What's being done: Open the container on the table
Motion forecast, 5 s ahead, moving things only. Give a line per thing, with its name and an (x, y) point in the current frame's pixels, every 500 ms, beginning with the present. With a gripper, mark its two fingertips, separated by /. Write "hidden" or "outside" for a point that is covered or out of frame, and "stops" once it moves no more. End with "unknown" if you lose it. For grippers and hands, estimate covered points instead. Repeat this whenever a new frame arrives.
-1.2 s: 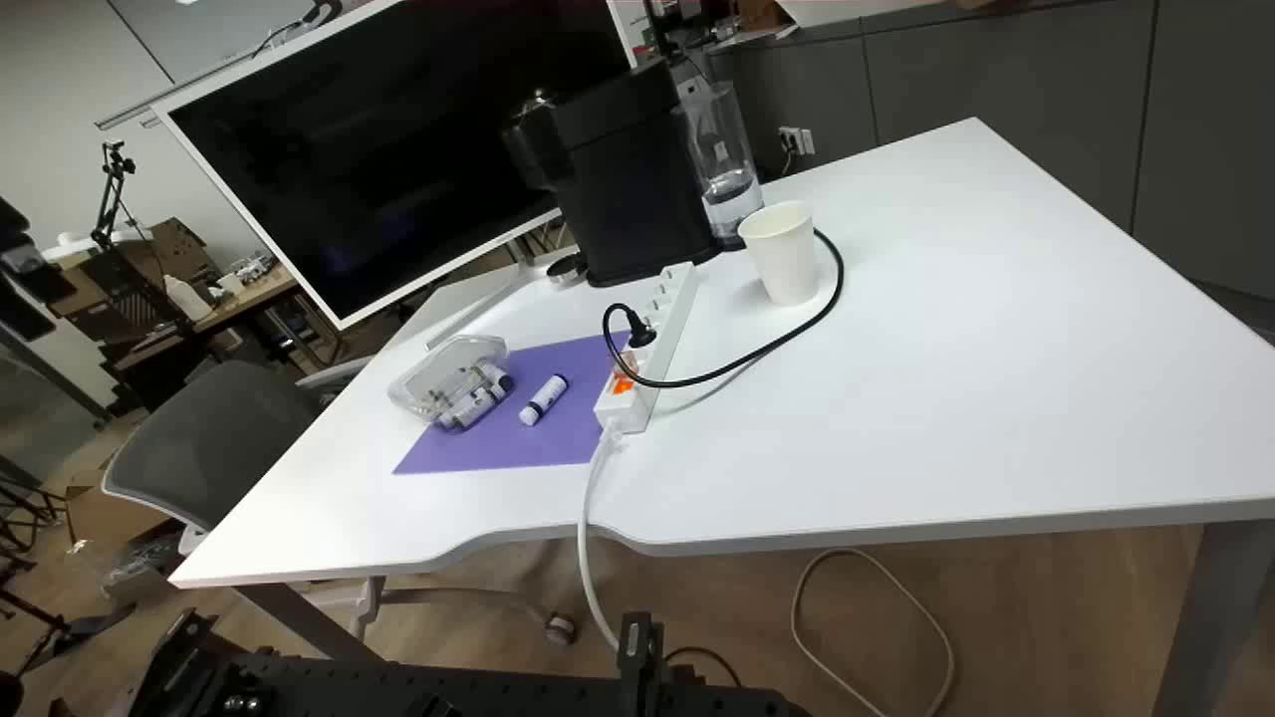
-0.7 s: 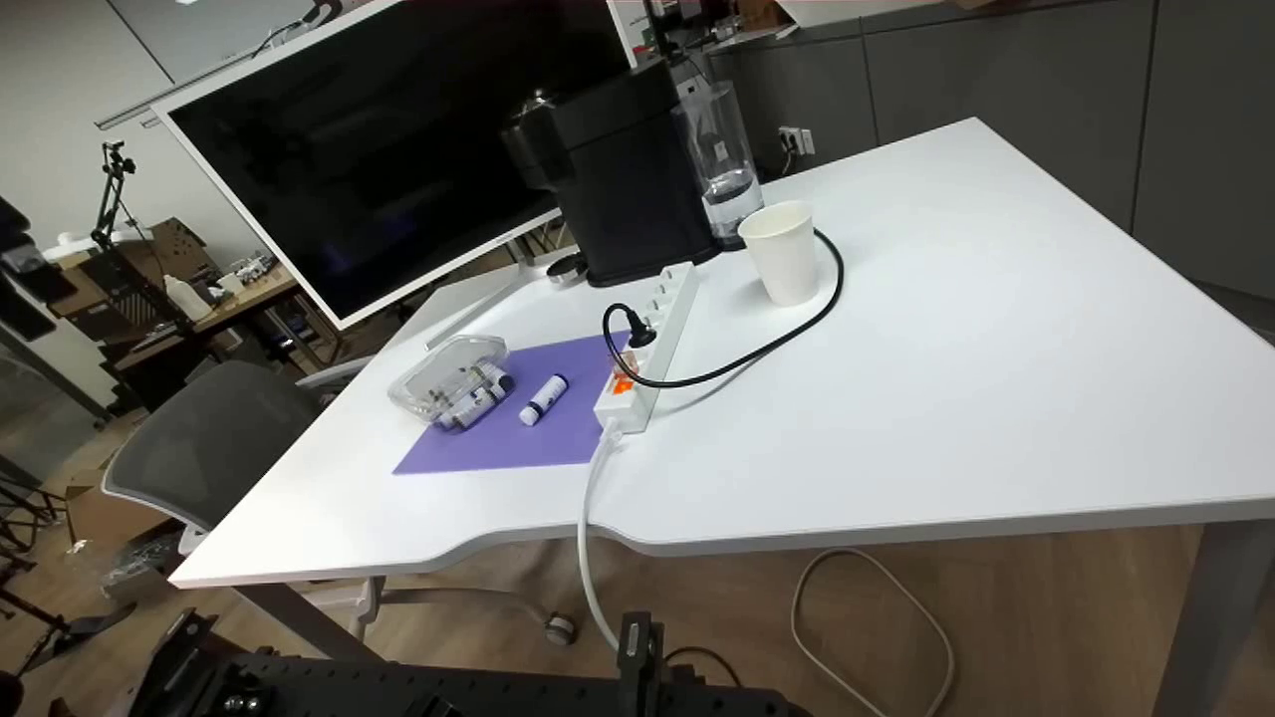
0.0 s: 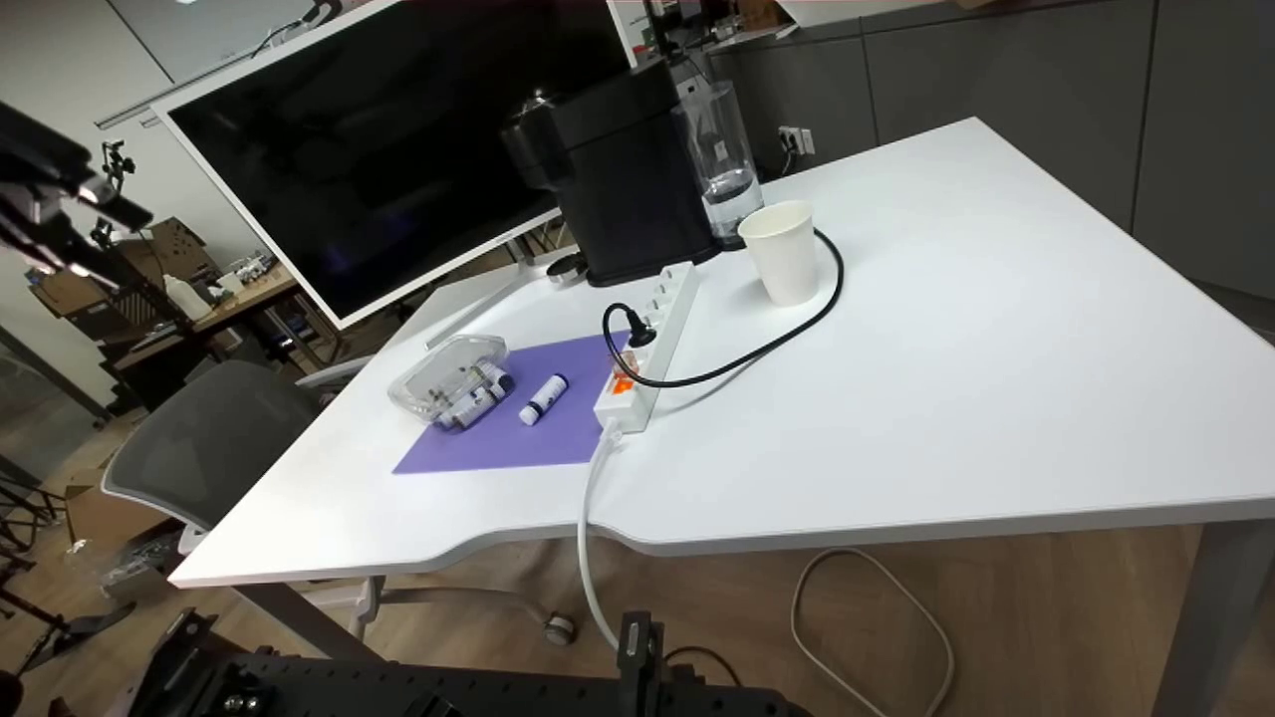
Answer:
gripper: (142, 225)/(128, 278) (297, 160)/(286, 226) (358, 225)/(333, 279) (374, 253)/(344, 306) (392, 312)/(350, 371) (410, 352)/(360, 410) (433, 333)/(396, 397) (442, 339)/(417, 404) (440, 361)/(416, 425) (444, 358)/(422, 421) (448, 352)/(426, 415)

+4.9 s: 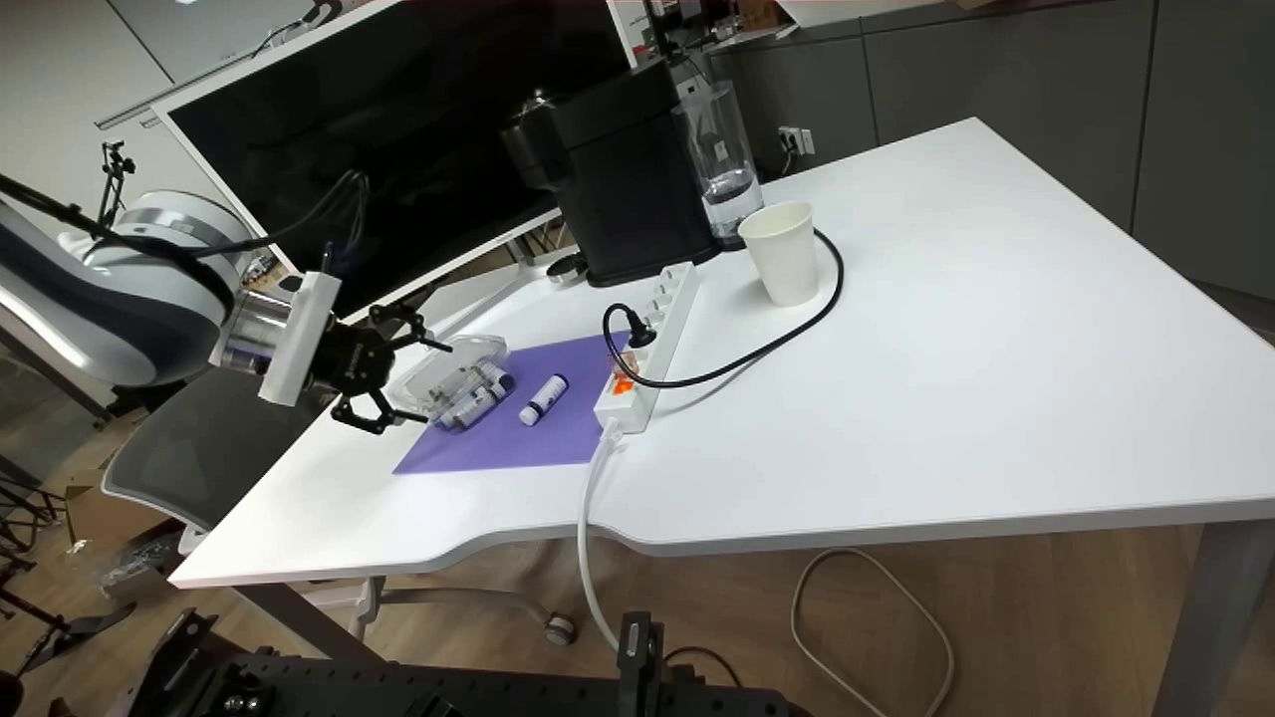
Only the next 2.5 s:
clear plastic container lid: (446, 368) (448, 364) (452, 350) (458, 328) (466, 298) (516, 313)
gripper: (447, 354)/(425, 417) (450, 343)/(429, 406) (451, 327)/(434, 390) (439, 269)/(429, 333) (433, 195)/(429, 264) (448, 160)/(439, 230)

